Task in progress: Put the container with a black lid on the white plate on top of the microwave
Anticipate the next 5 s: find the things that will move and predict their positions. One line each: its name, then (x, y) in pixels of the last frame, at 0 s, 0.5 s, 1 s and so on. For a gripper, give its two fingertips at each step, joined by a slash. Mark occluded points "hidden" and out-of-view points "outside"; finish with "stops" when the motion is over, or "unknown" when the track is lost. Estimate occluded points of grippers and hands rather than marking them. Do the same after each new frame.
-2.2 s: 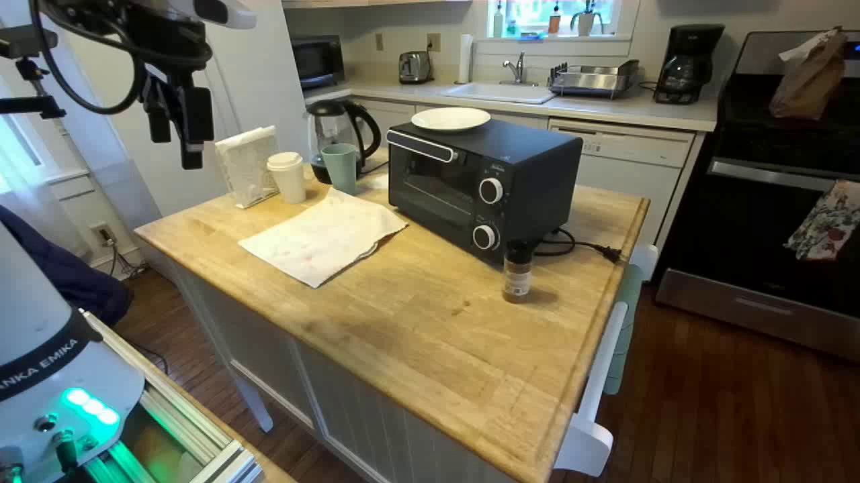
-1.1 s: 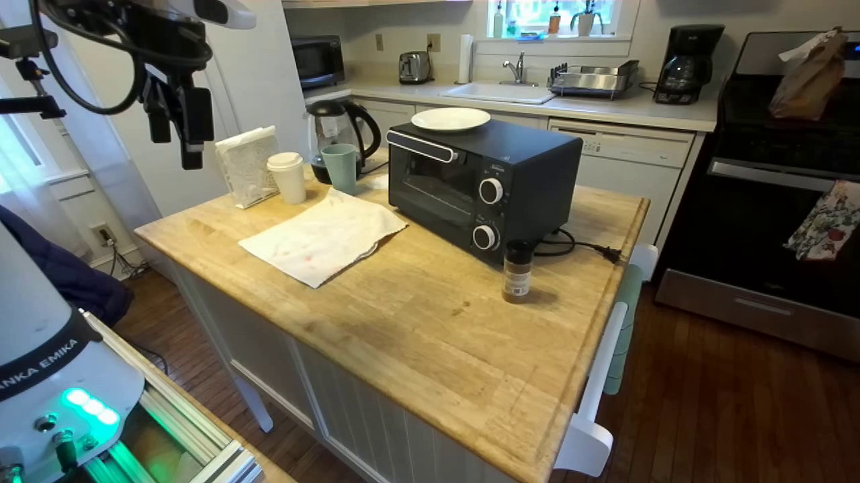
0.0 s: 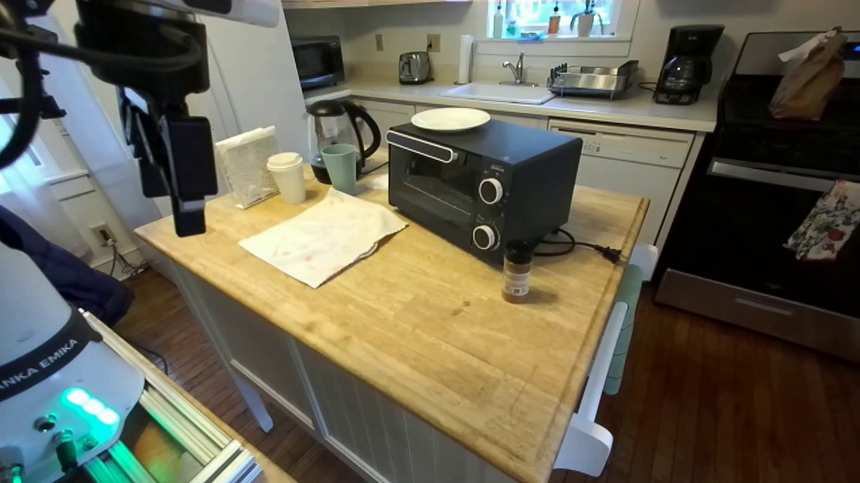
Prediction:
gripper: (192, 234)/(163, 199) (193, 234)/(163, 199) (193, 234)/(163, 199) (335, 196)/(300, 161) (467, 170)/(420, 143) (500, 156)/(448, 137) (517, 168)/(464, 157) (500, 169)/(449, 154) (514, 228)/(456, 214) (516, 236)/(459, 223) (552, 257)/(491, 247)

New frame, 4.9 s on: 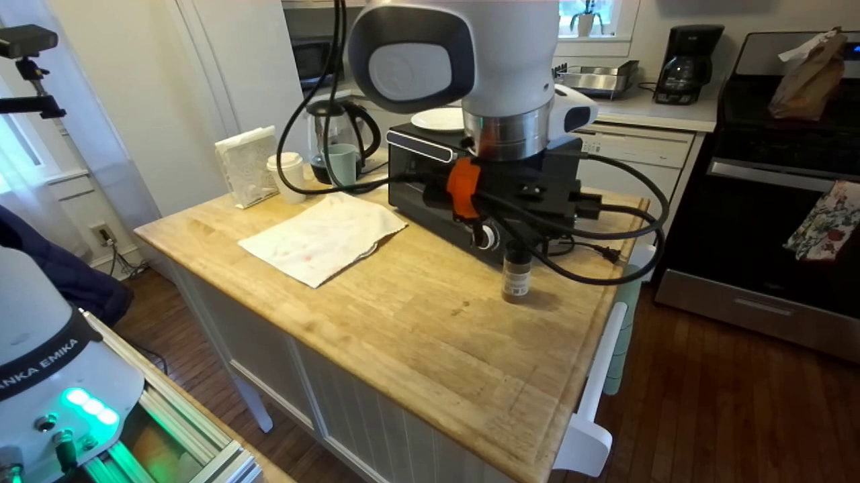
spice jar with black lid: (517, 272) (517, 272) (517, 272) (517, 272) (515, 273) (511, 232) (485, 150) (440, 55) (449, 37) (484, 55) (482, 59)
gripper: (540, 253)/(480, 243) (564, 247)/(505, 242) (549, 245)/(495, 241) (542, 249)/(489, 244) (525, 261)/(495, 258) (531, 242)/(501, 240) (476, 125)/(442, 128) outside (476, 32)/(441, 34) (504, 49)/(476, 51) (514, 43)/(486, 46)

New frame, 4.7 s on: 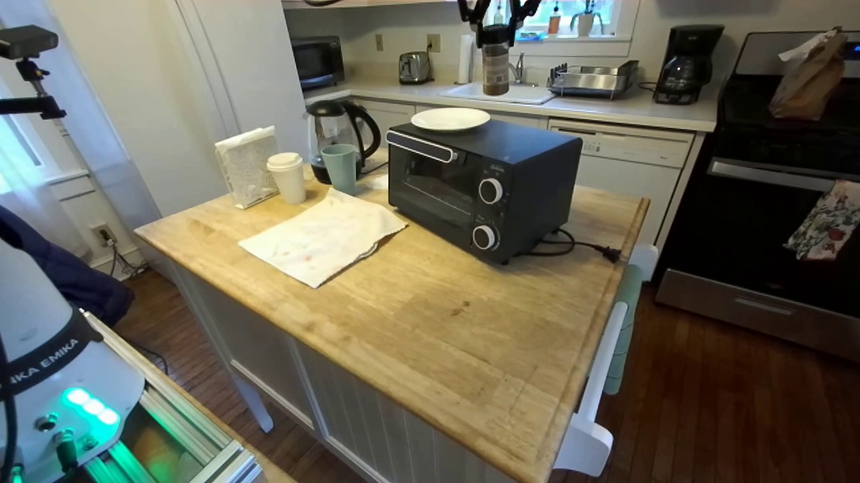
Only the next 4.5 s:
spice jar with black lid: (496, 60) (475, 58) (454, 56) (456, 71) (457, 84) (456, 81) (446, 81) (446, 83) (445, 89) (445, 98)
gripper: (509, 45)/(481, 47) (512, 44)/(484, 46) (464, 44)/(441, 45) (459, 67)/(437, 68) (465, 71)/(445, 74) (463, 67)/(443, 71) (454, 69)/(434, 71) (454, 70)/(434, 72) (453, 76)/(433, 78) (456, 84)/(432, 85)

